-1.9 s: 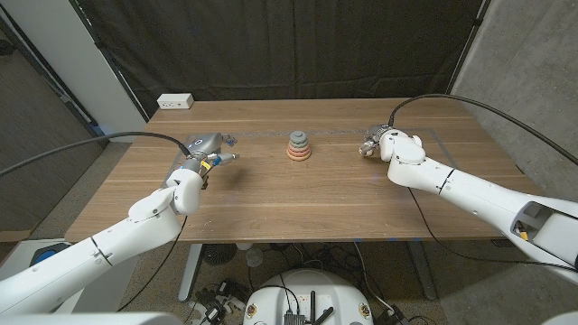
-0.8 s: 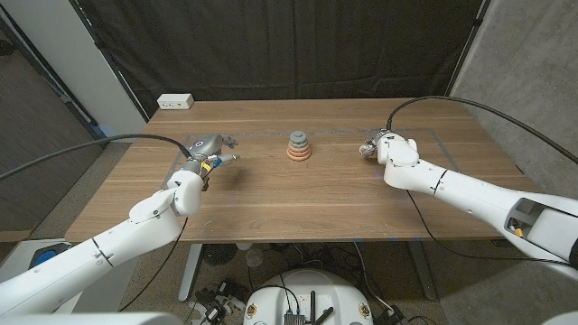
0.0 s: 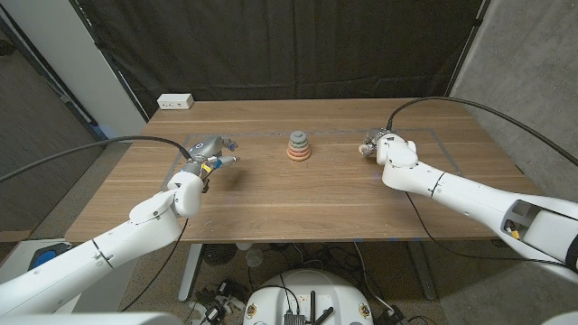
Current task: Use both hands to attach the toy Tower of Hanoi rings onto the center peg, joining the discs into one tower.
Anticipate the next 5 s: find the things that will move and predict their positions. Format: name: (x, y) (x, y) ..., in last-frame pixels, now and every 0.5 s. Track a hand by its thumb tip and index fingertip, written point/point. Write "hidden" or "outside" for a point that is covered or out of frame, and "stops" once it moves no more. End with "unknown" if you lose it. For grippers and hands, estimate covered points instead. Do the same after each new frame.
small beige wooden tower cap: (364, 150) (363, 150) (363, 150) (363, 151) (364, 148) (364, 142) (365, 136) (362, 131) (356, 129) (345, 126) (335, 124)
right robot hand: (364, 153)/(365, 144) (364, 153)/(364, 144) (364, 155)/(363, 145) (364, 156)/(363, 146) (365, 152)/(364, 142) (366, 146)/(364, 136) (367, 140)/(365, 130) (365, 135)/(363, 125) (359, 133)/(357, 123) (349, 130)/(346, 120) (339, 128)/(335, 117)

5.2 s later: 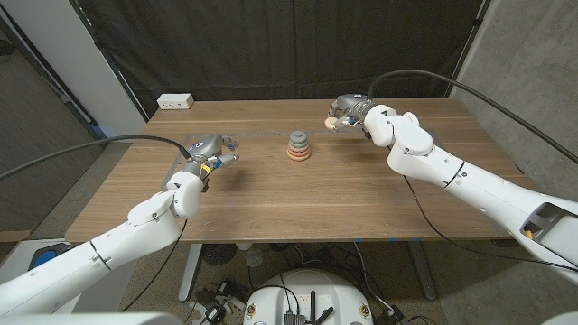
small beige wooden tower cap: (331, 123) (322, 123) (312, 123) (304, 123) (297, 125) (294, 127) (295, 130) stops
right robot hand: (335, 127)/(331, 116) (326, 127)/(321, 116) (317, 127)/(312, 116) (308, 126)/(303, 117) (302, 127)/(295, 118) (299, 128)/(292, 121) (299, 130)/(293, 123) (300, 131)/(294, 125) stops

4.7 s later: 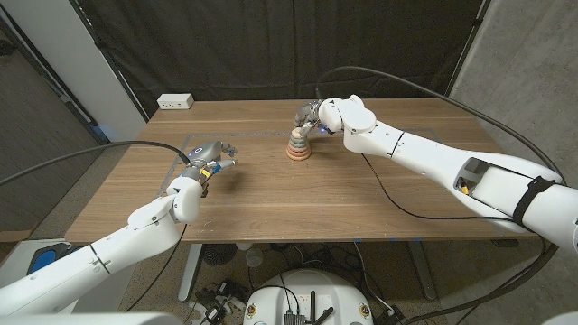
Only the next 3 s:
left robot hand: (237, 162)/(231, 155) (238, 162)/(232, 156) (238, 162)/(232, 156) (237, 161)/(231, 154) (237, 155)/(231, 148) (237, 149)/(231, 141) (237, 144)/(230, 136)
right robot hand: (302, 134)/(296, 125) (303, 135)/(298, 125) (306, 135)/(302, 125) (314, 133)/(311, 120) (330, 135)/(327, 122) (347, 138)/(344, 124) (359, 140)/(357, 125)

